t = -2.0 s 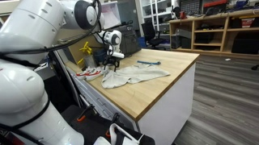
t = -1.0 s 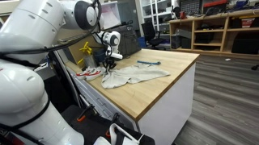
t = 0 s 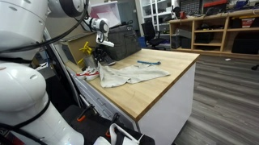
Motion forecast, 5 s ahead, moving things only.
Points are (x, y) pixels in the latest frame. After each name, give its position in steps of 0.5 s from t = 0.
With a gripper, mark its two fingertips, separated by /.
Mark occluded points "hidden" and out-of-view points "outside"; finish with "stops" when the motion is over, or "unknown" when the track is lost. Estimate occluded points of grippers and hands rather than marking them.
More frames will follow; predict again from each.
gripper: (99, 63)/(97, 63) (95, 63)/(87, 62) (112, 60)/(103, 61) (125, 65)/(115, 68) (124, 64)/(115, 68) (123, 70)/(115, 75) (118, 77)/(115, 79) (114, 81)/(112, 82) (114, 82)/(112, 81) (115, 84)/(113, 84) (115, 85)/(115, 85)

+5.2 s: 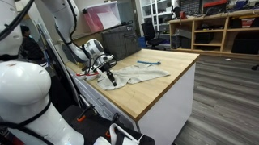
light grey towel: (130, 76) (128, 77) (126, 78) stops
gripper: (115, 85)/(115, 85) (109, 87)/(108, 87) (101, 85)/(98, 86) (106, 79)/(99, 80) (124, 72)/(118, 72) (135, 67)/(129, 67) (139, 65)/(134, 65) (140, 65)/(139, 65) (138, 66)/(138, 66) (137, 65)/(137, 65) (131, 64)/(131, 64)

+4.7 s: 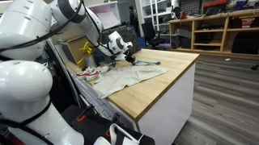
gripper: (135, 65)/(135, 65) (129, 63)/(128, 63) (132, 53)/(128, 54) (131, 50)/(125, 51) (125, 56)/(118, 56) (116, 66)/(110, 67) (109, 75)/(107, 75) (107, 81)/(107, 81) (108, 84)/(108, 84) (107, 86)/(106, 86) (104, 90)/(104, 90)

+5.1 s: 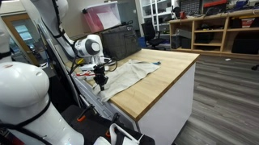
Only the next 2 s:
gripper: (103, 90)/(103, 90) (105, 81)/(101, 81) (116, 64)/(108, 64) (122, 54)/(115, 56) (129, 48)/(120, 51)

